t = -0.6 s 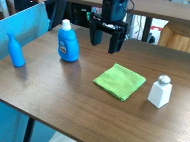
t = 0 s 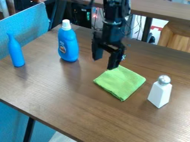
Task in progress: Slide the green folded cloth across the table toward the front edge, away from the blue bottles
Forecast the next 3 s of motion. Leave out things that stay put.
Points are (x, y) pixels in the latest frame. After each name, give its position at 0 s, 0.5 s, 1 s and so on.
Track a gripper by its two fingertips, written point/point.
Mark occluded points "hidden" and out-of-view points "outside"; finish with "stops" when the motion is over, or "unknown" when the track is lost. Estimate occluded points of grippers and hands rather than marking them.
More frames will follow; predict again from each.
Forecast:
green folded cloth: (120, 82) (120, 82) (120, 82) (110, 90) (99, 100) (94, 108) (94, 108)
black robot gripper: (96, 60)/(110, 69) (107, 71)/(122, 81) (112, 77)/(127, 86) (100, 88)/(117, 97) (88, 97)/(107, 106) (81, 97)/(102, 107) (83, 86)/(105, 95)

